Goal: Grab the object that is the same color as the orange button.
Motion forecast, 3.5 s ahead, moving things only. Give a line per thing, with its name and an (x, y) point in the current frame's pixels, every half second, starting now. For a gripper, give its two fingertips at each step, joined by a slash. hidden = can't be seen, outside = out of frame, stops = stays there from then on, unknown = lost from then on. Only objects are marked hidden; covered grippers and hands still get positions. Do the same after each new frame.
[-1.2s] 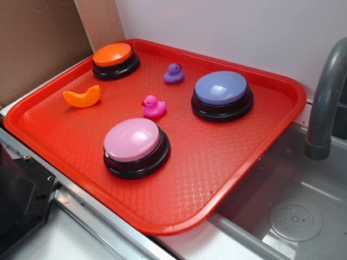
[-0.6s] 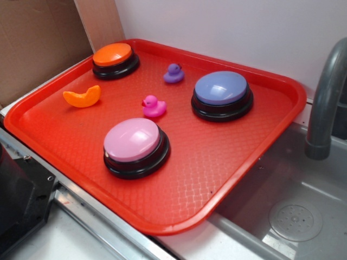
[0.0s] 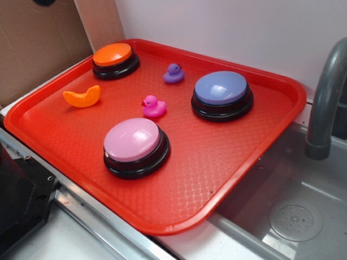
orange toy fruit slice: (82, 97) (82, 97) (82, 97) (82, 97) (82, 97) (80, 89) (76, 76) (55, 25)
robot's right gripper: outside/(49, 8) (43, 22)/(42, 37) (61, 60)/(60, 79) (71, 80)/(70, 101) (79, 96)/(77, 115) (85, 102)/(84, 114) (81, 87)/(84, 96) (50, 23)/(60, 26)

